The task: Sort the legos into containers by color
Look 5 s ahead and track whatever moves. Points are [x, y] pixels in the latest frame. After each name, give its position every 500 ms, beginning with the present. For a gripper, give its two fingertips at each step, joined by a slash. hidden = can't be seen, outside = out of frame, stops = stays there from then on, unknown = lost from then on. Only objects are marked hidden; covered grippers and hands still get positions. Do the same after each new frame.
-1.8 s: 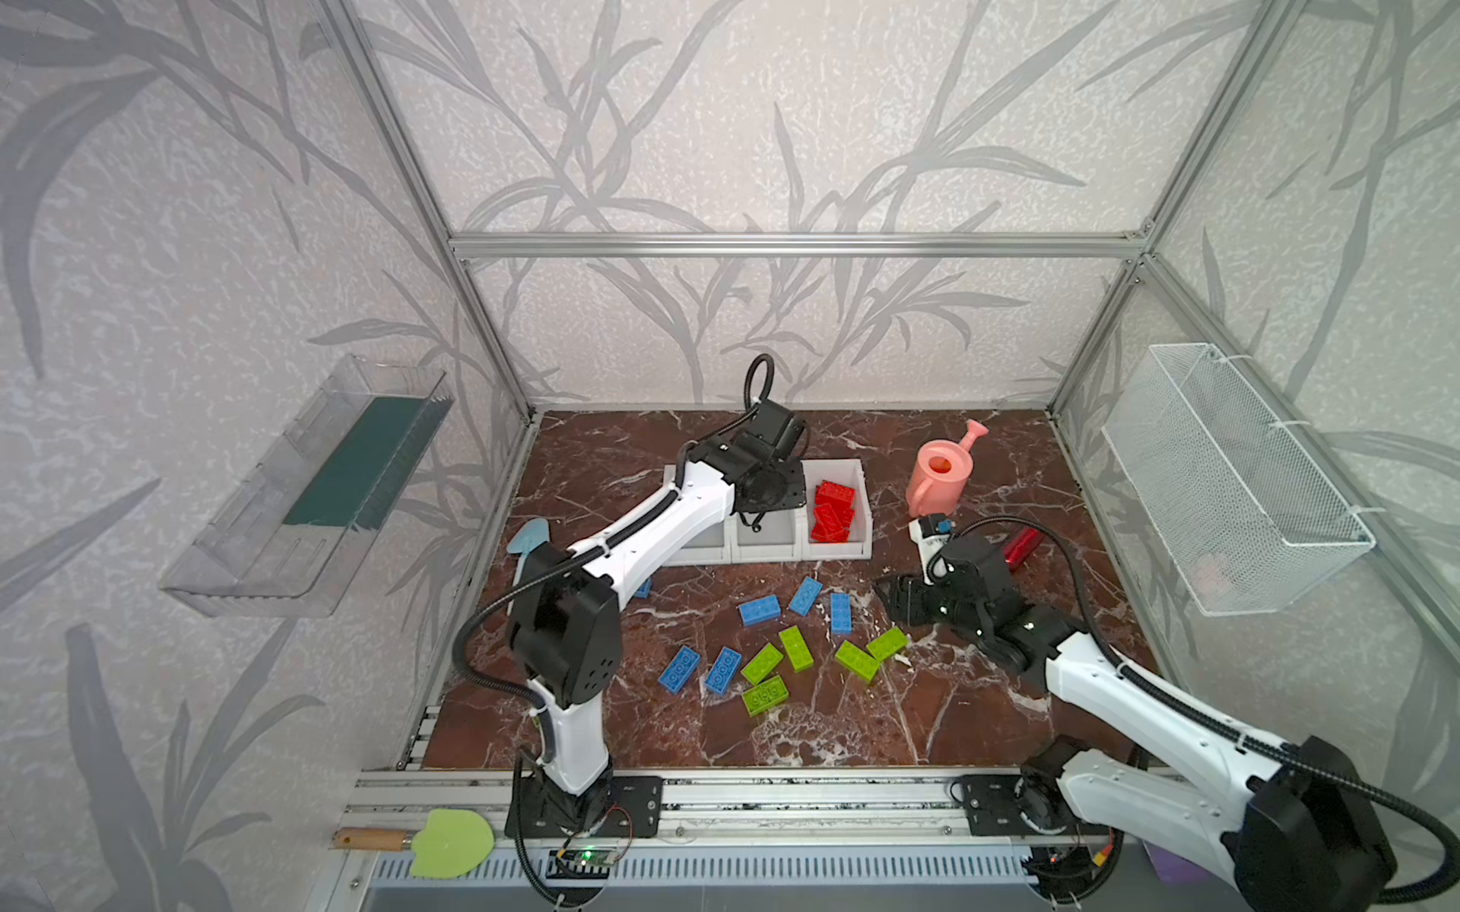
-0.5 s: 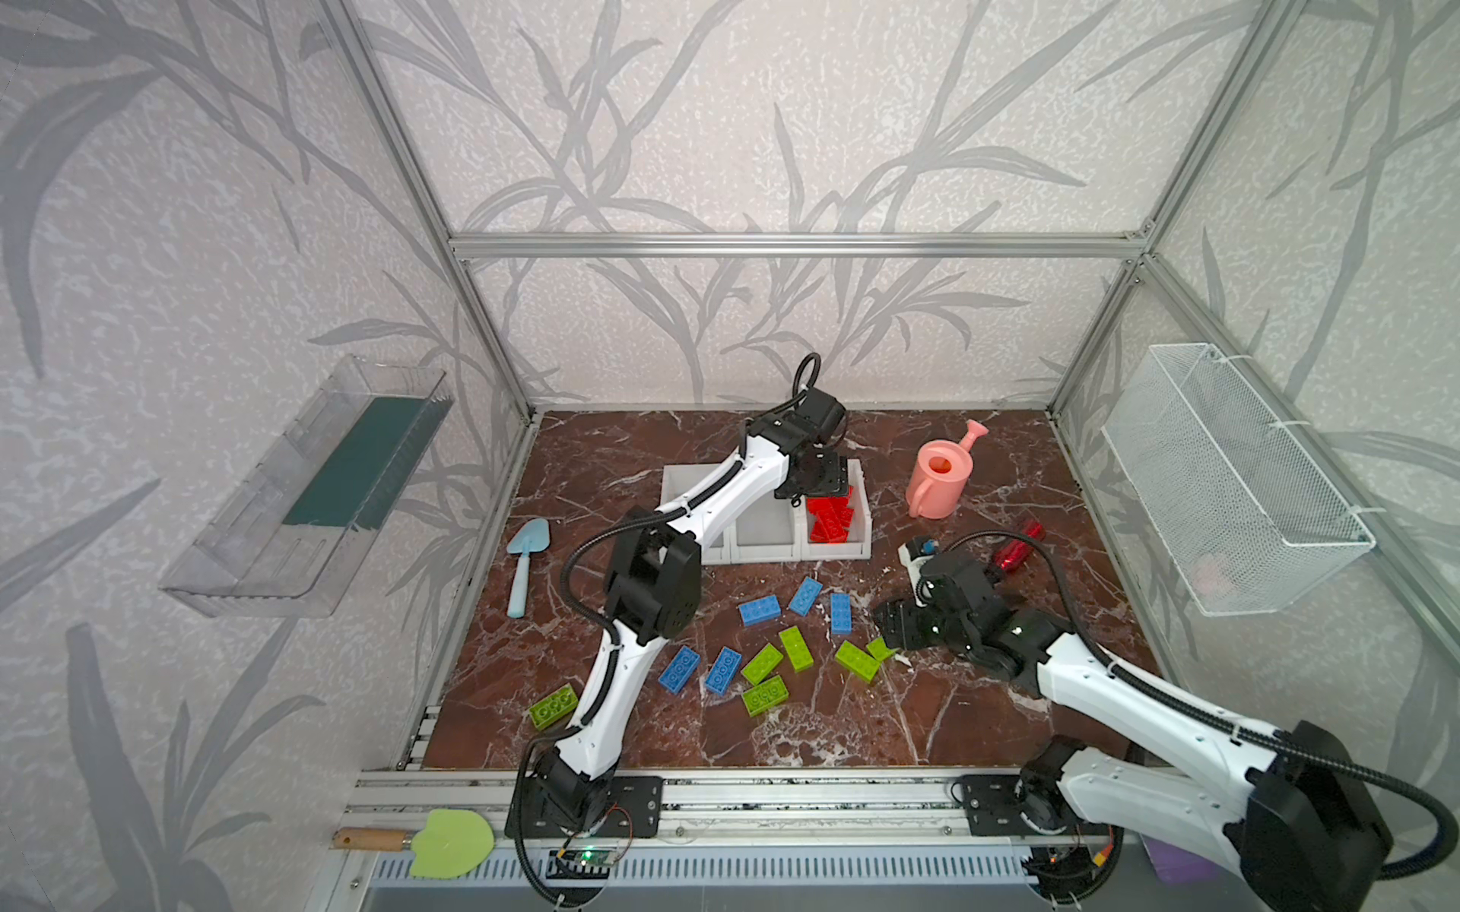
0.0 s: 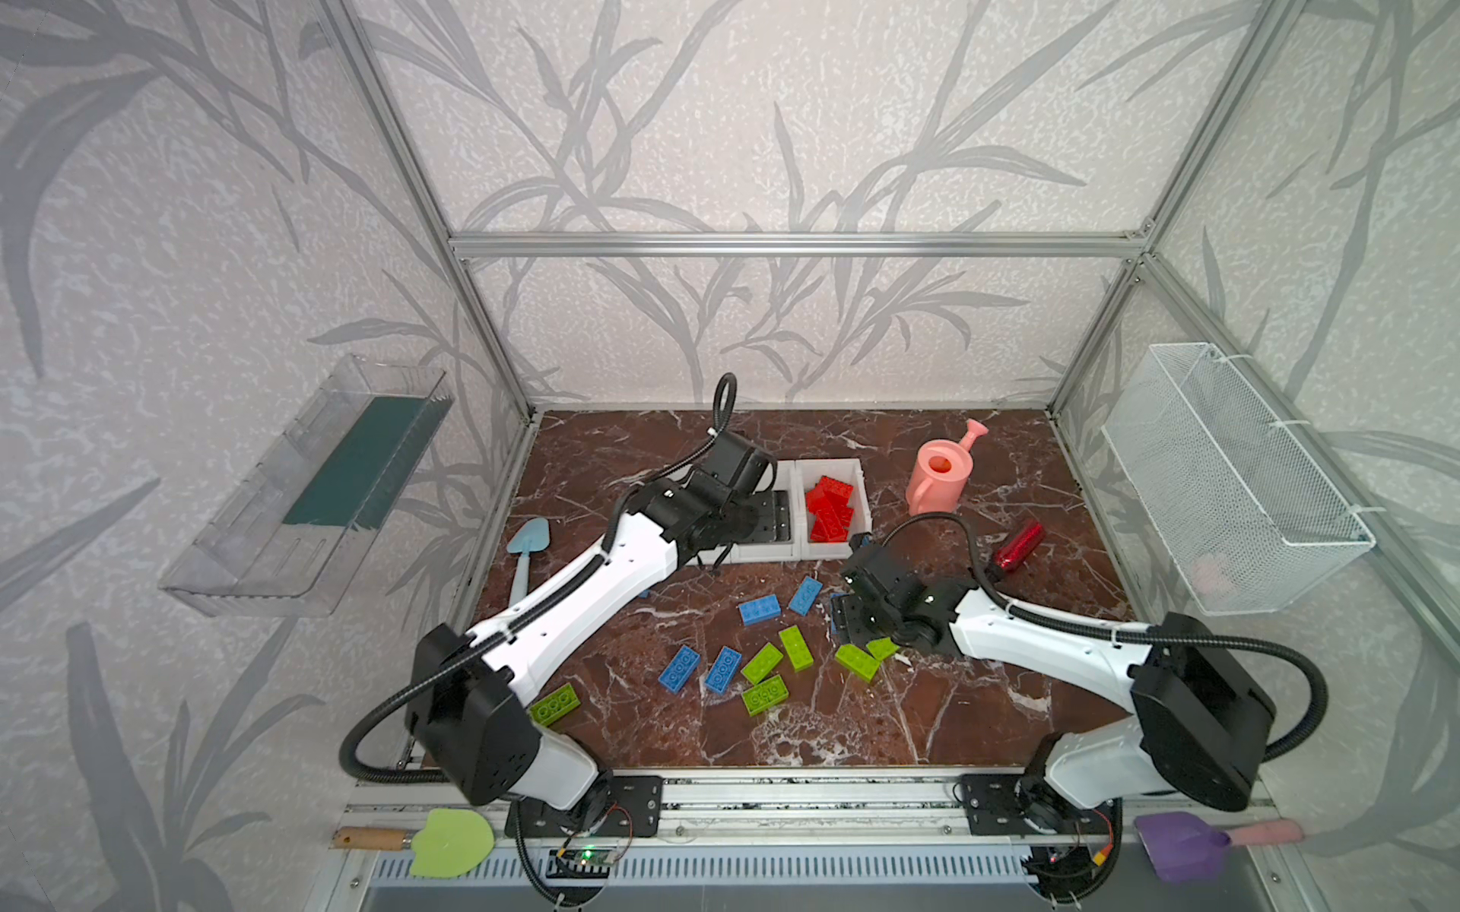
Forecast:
blue lego brick: [839, 611] hidden hidden hidden hidden hidden hidden [764, 515] stops
robot's left gripper: [739, 518]/[787, 515] [686, 589]/[736, 589] [671, 598]/[722, 600] [663, 597]/[715, 599] [665, 598]/[715, 599] [675, 607]/[724, 607] [676, 613]/[727, 614] [679, 615]/[732, 617] [705, 611]/[760, 605] [737, 611]/[789, 602] [736, 614]/[781, 604]
robot's right gripper: [835, 616]/[876, 608] [825, 610]/[858, 607] [820, 598]/[860, 595] [819, 604]/[855, 602] [831, 608]/[850, 606] [799, 522]/[818, 519] [763, 490]/[780, 487] [748, 489]/[782, 484] [816, 502]/[857, 498] [871, 570]/[913, 568] [875, 578]/[917, 576]

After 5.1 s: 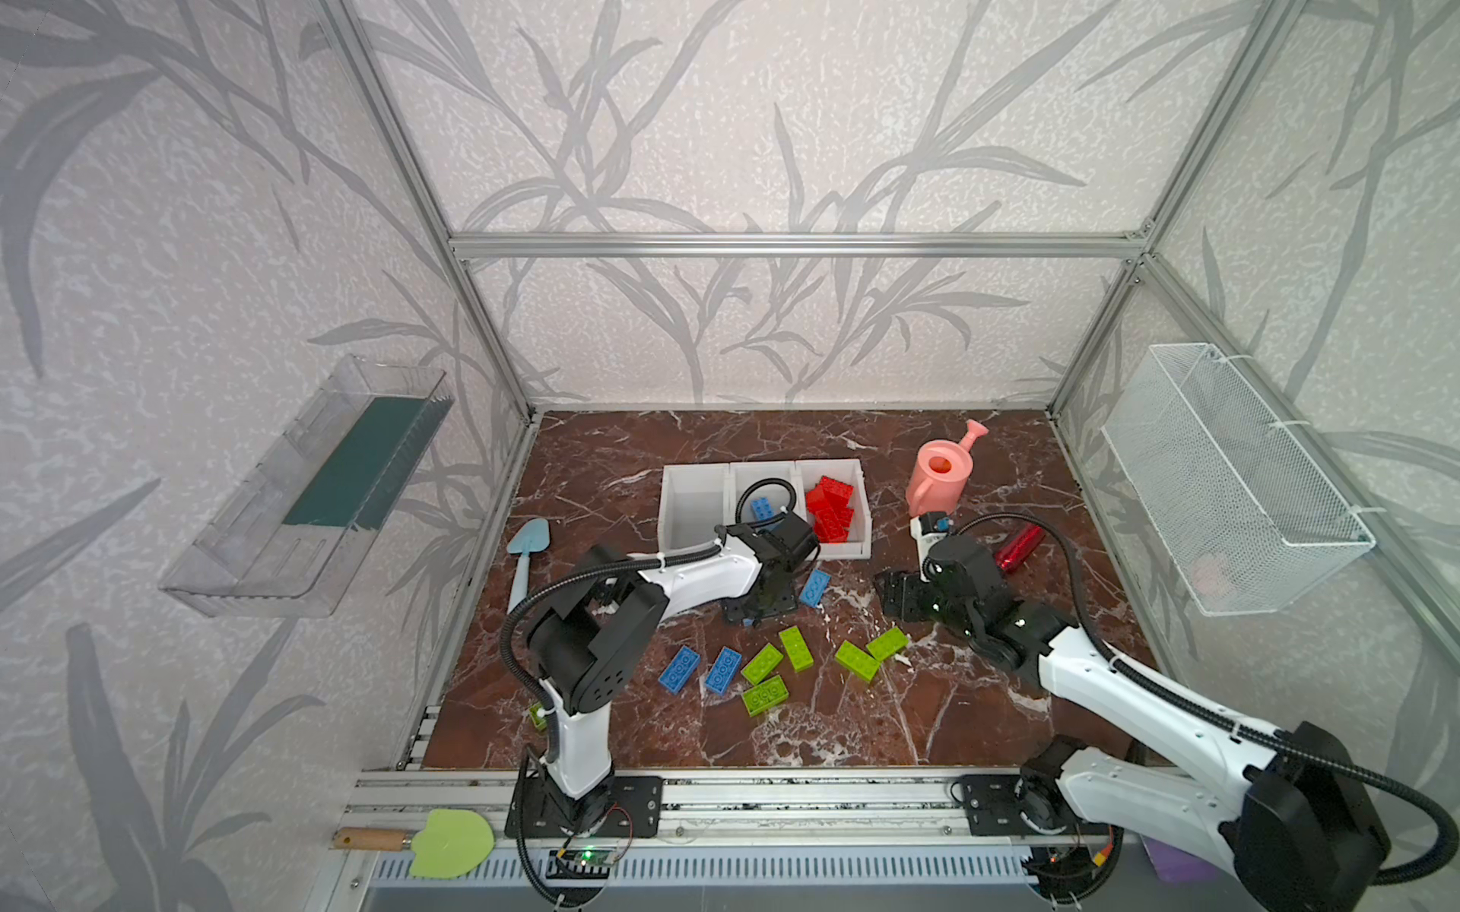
blue lego brick: [760, 611] hidden hidden hidden [755, 513] stops
robot's left gripper: [738, 612]/[779, 604] [742, 592]/[777, 586] [746, 488]/[780, 480] [742, 495]/[775, 488] [719, 497]/[766, 486] [660, 552]/[712, 537] [646, 587]/[698, 573] [643, 589]/[695, 575] [643, 596]/[694, 583] [642, 601]/[693, 588] [638, 616]/[689, 601]
robot's right gripper: [875, 579]/[916, 576] [872, 580]/[913, 578] [870, 587]/[911, 586] [873, 593]/[916, 594] [844, 582]/[895, 585] [810, 577]/[859, 585] [807, 591]/[852, 601] [806, 579]/[848, 588] [794, 577]/[837, 585] [803, 584]/[821, 586] [799, 586]/[816, 586]

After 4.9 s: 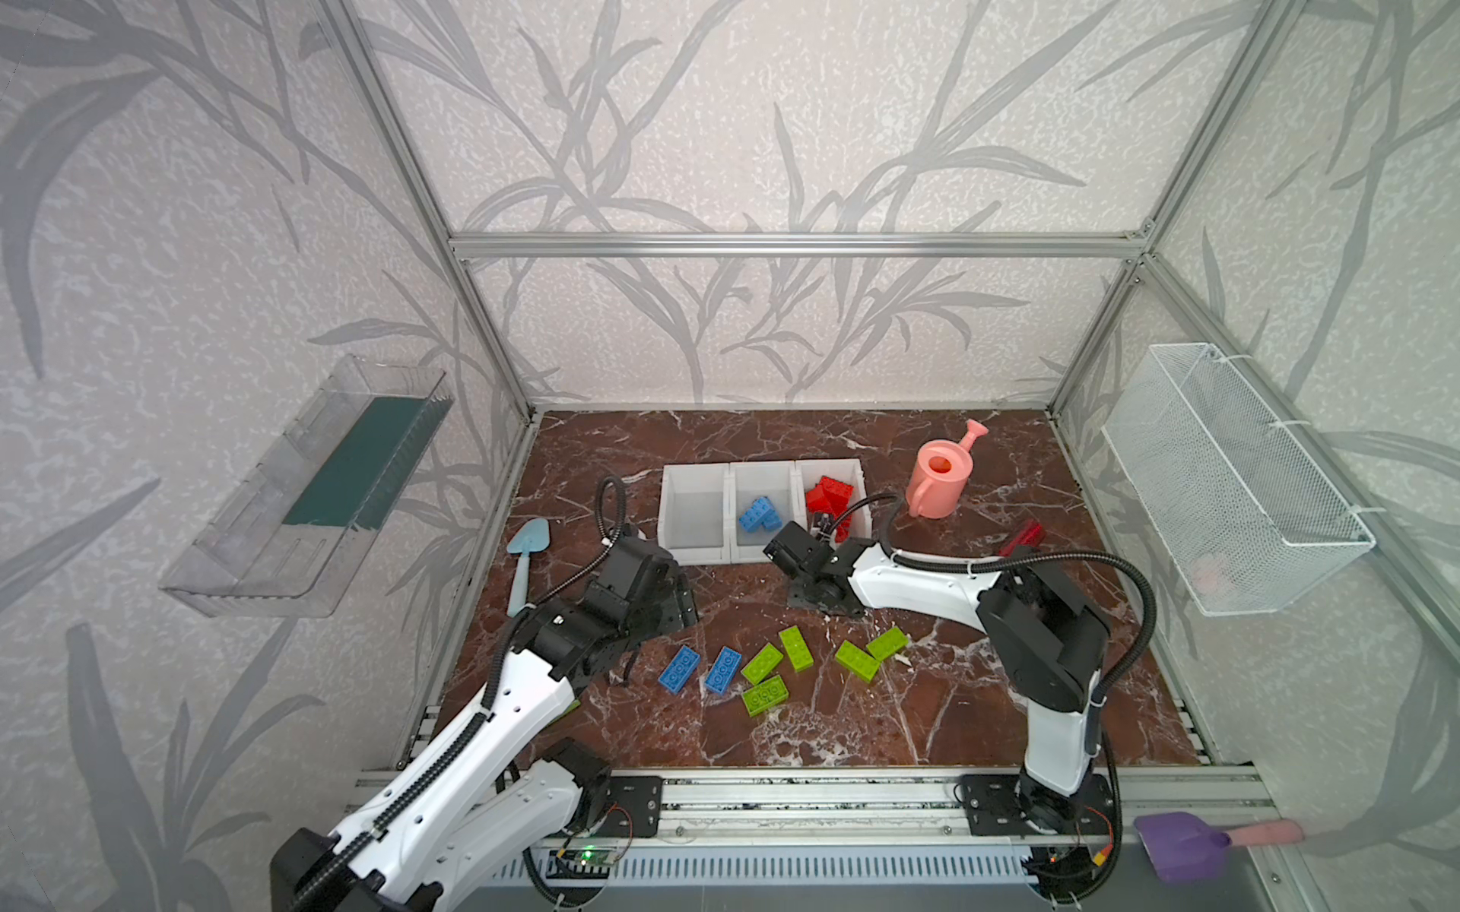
blue lego brick: [680, 668] [680, 668] [680, 668] [680, 668] [686, 670] [695, 672] [710, 633] [730, 567] [749, 516] stops
robot's left gripper: [640, 609]/[691, 594] [635, 649]/[685, 630] [648, 667]/[695, 649] [654, 676]/[702, 659] [667, 675]/[703, 663] [683, 671]/[711, 663] [693, 659]/[711, 655] [719, 566]/[737, 563] [752, 498]/[768, 496] [732, 493]/[771, 490] [678, 504]/[729, 494]
robot's right gripper: [804, 588]/[822, 589] [768, 563]/[786, 560] [749, 500]/[768, 497] [746, 503]/[778, 499] [769, 517]/[802, 513] [788, 532]/[821, 529] [801, 537]/[833, 535] [821, 562]/[853, 558] [849, 600]/[881, 594] [835, 610]/[868, 595] [751, 637]/[784, 614]

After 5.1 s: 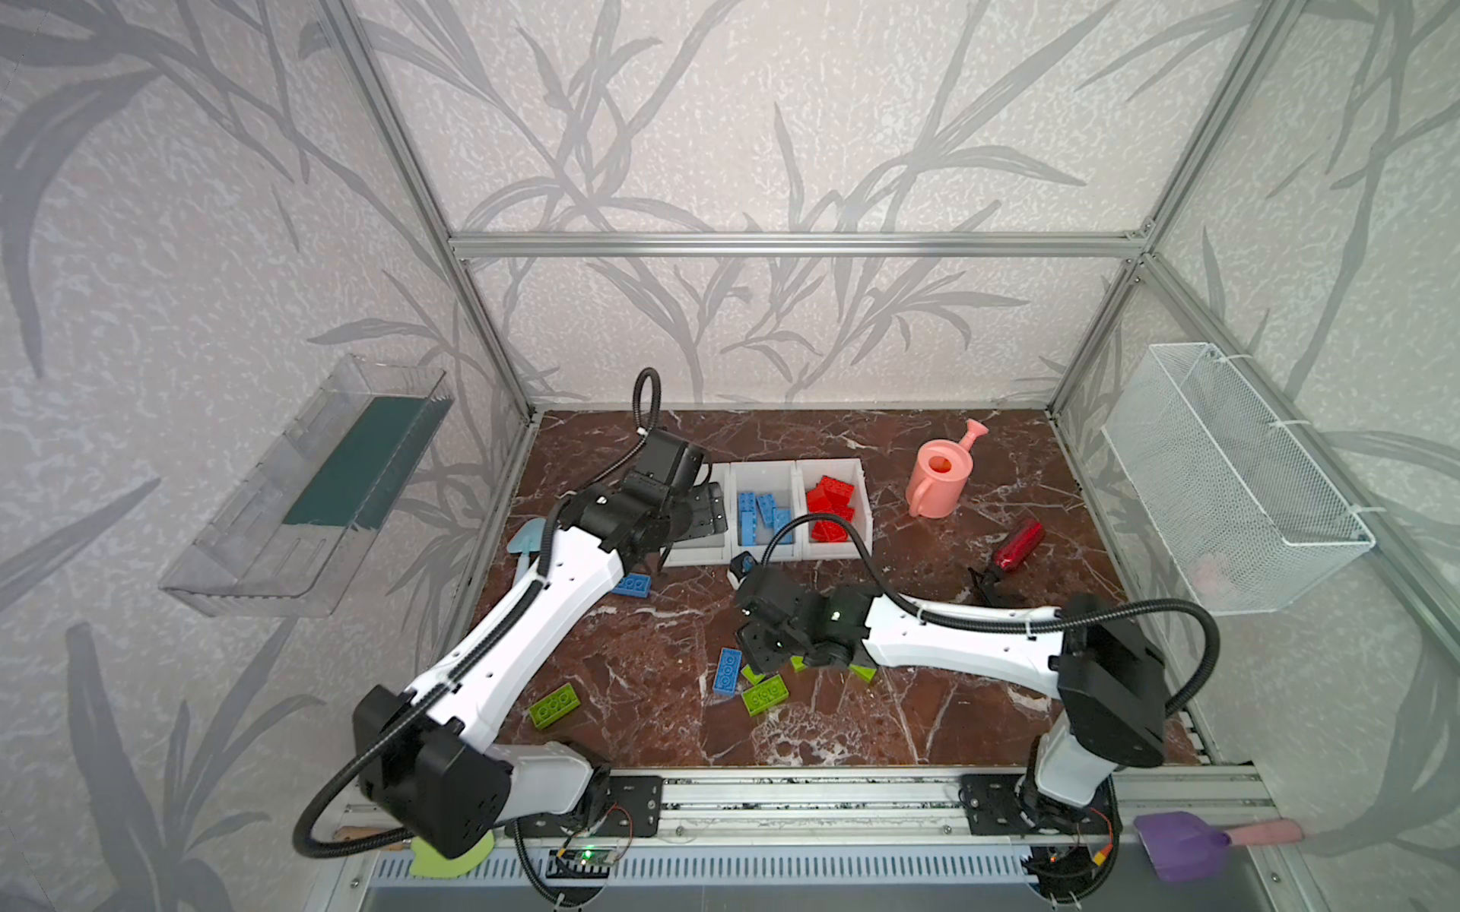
blue lego brick: [728, 670] hidden hidden hidden hidden hidden hidden [746, 506] stops
robot's left gripper: [663, 517]/[716, 506] [606, 573]/[664, 562] [600, 582]/[659, 571] [599, 582]/[658, 571] [599, 581]/[658, 571] [594, 584]/[653, 571] [590, 589]/[649, 574] [588, 599]/[645, 579] [599, 614]/[649, 584] [603, 605]/[640, 567] [614, 601]/[638, 575]
robot's right gripper: [738, 644]/[771, 621] [713, 677]/[747, 658] [700, 676]/[735, 658] [696, 680]/[724, 665] [701, 671]/[713, 665] [725, 598]/[738, 594] [752, 495]/[764, 493] [752, 491]/[774, 489] [774, 505]/[801, 503] [811, 560]/[838, 558] [817, 575]/[842, 573]

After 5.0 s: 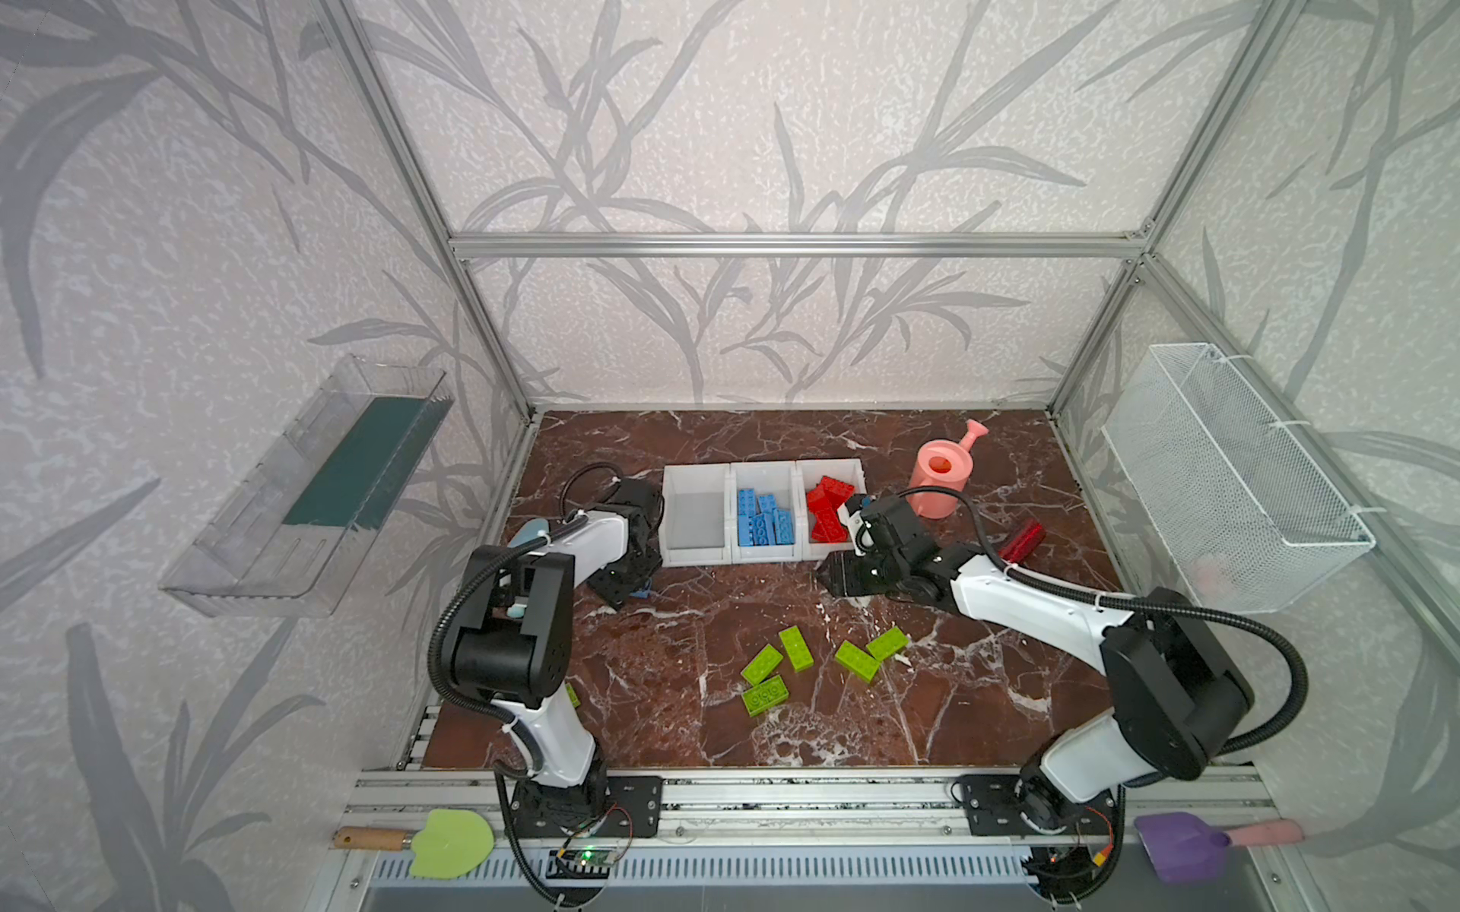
blue lego brick: [632, 588] [627, 588] [627, 588] [627, 588] [627, 590] [627, 593] hidden hidden [757, 495] stops
robot's left gripper: [614, 601]/[638, 575] [611, 583]/[626, 568] [660, 498]/[682, 485] [608, 593]/[645, 559] [616, 606]/[641, 580] [618, 599]/[630, 586] [667, 497]/[683, 489] [744, 489]/[759, 484] [744, 489]/[772, 480] [706, 488]/[753, 473] [625, 542]/[687, 522]
robot's right gripper: [817, 575]/[842, 573] [817, 572]/[842, 570] [823, 570]/[849, 567] [827, 574]/[854, 571] [828, 579]/[855, 576] [830, 582]/[856, 579] [832, 578]/[859, 575] [848, 585]/[875, 581] [847, 591]/[886, 581] [806, 625]/[846, 596] [774, 652]/[811, 623]

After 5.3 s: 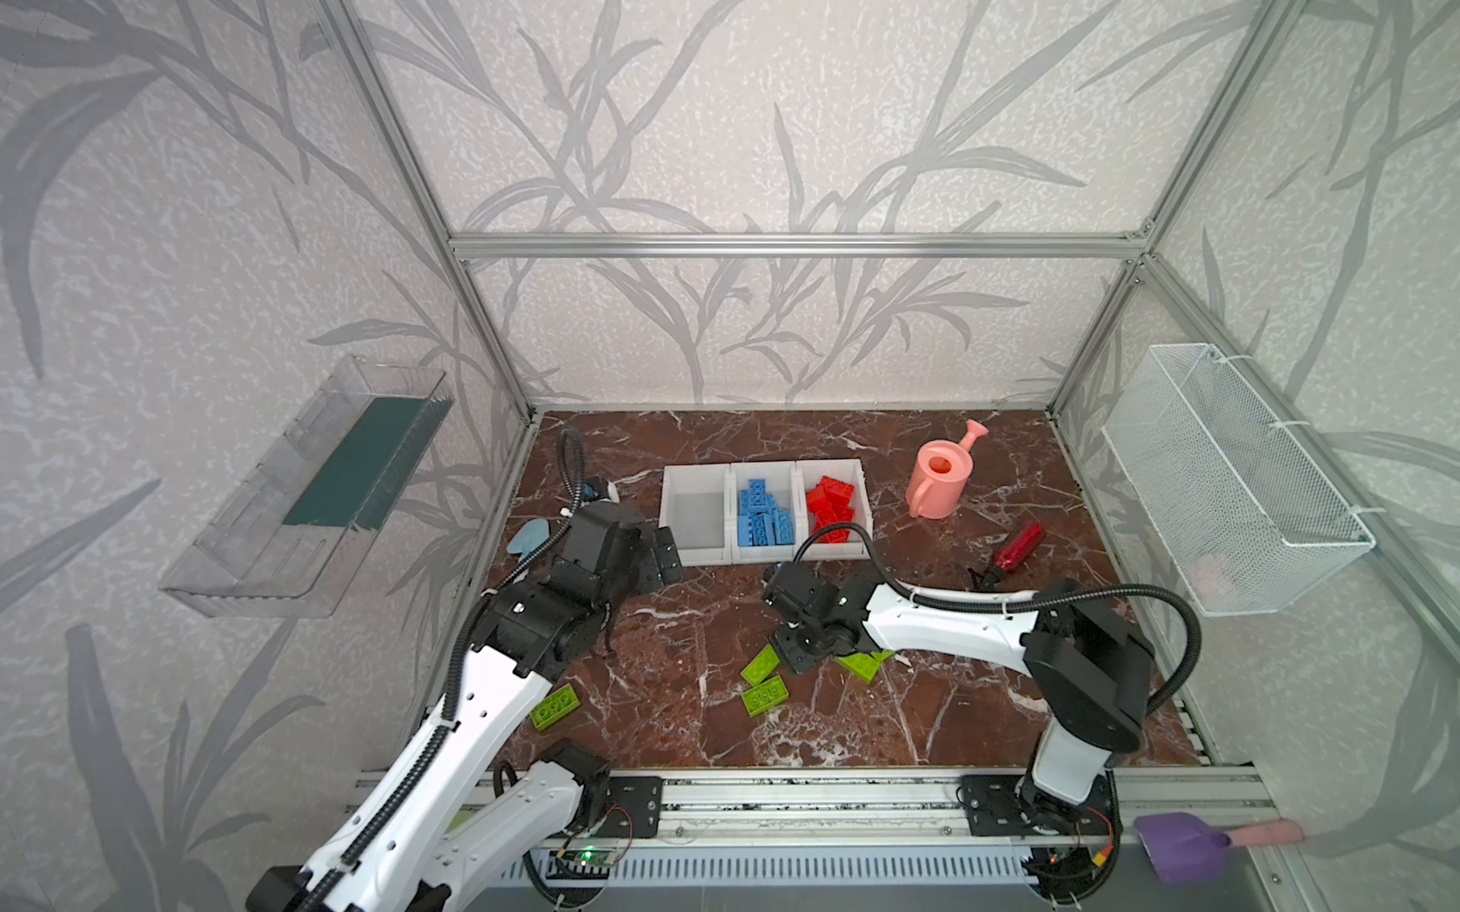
green lego brick: hidden hidden hidden [723, 568] [697, 501] hidden hidden [709, 513] stops
robot's left gripper: [606, 557]/[671, 541] [596, 570]/[662, 556] [592, 573]/[658, 558] [527, 582]/[596, 553] [527, 580]/[597, 552] [538, 580]/[609, 556] [586, 574]/[654, 564] [651, 607]/[714, 601] [710, 642]/[767, 645] [724, 660]/[766, 668] [744, 654]/[768, 659]
robot's right gripper: [778, 657]/[812, 635] [788, 666]/[805, 655] [785, 654]/[802, 644] [729, 593]/[747, 583] [690, 512]/[706, 504] [692, 512]/[716, 502] [705, 503]/[737, 489] [799, 546]/[841, 531] [868, 603]/[912, 593] stops

